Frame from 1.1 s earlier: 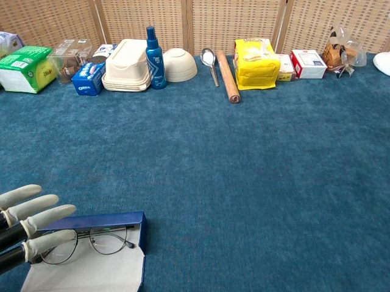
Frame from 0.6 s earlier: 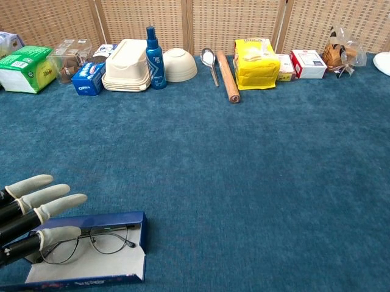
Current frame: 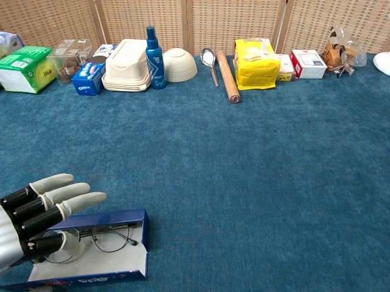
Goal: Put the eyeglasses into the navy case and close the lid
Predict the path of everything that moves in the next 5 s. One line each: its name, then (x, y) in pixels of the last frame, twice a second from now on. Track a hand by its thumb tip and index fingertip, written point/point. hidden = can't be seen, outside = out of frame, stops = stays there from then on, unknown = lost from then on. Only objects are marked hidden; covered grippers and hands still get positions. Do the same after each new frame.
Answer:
navy glasses case: (83, 249) (82, 247) (84, 245) (79, 231) (80, 226) (88, 215) (90, 210) (92, 213) (92, 212) stops
thin-framed eyeglasses: (87, 242) (88, 239) (90, 235) (85, 229) (85, 225) (91, 214) (91, 209) (91, 210) hidden hidden hidden
five-fingered robot hand: (51, 289)/(71, 258) (55, 280)/(57, 264) (51, 271)/(49, 262) (40, 243)/(40, 236) (49, 223)/(49, 215) (58, 207)/(61, 198) (61, 191)/(68, 186) (68, 183)/(76, 181) (76, 181)/(83, 180) (81, 179)/(91, 168) (81, 173)/(101, 134)

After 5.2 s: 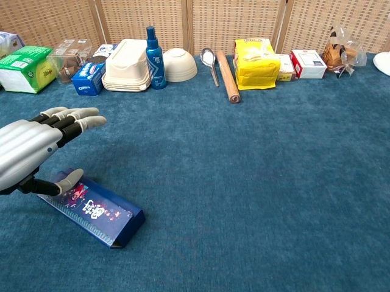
navy glasses case: (92, 208) (92, 208) (92, 208) (92, 208) (92, 208) (95, 208) (101, 196) (118, 171) (137, 155) (143, 151) (143, 151)
five-fingered robot hand: (82, 171)/(105, 120) (82, 166)/(97, 108) (50, 188)/(79, 125) (40, 224)/(85, 159) (69, 229)/(113, 169) (84, 225)/(110, 184) (97, 211)/(112, 178) (118, 183)/(128, 153) (138, 163)/(153, 126) (129, 153)/(151, 103) (46, 135)/(63, 71)

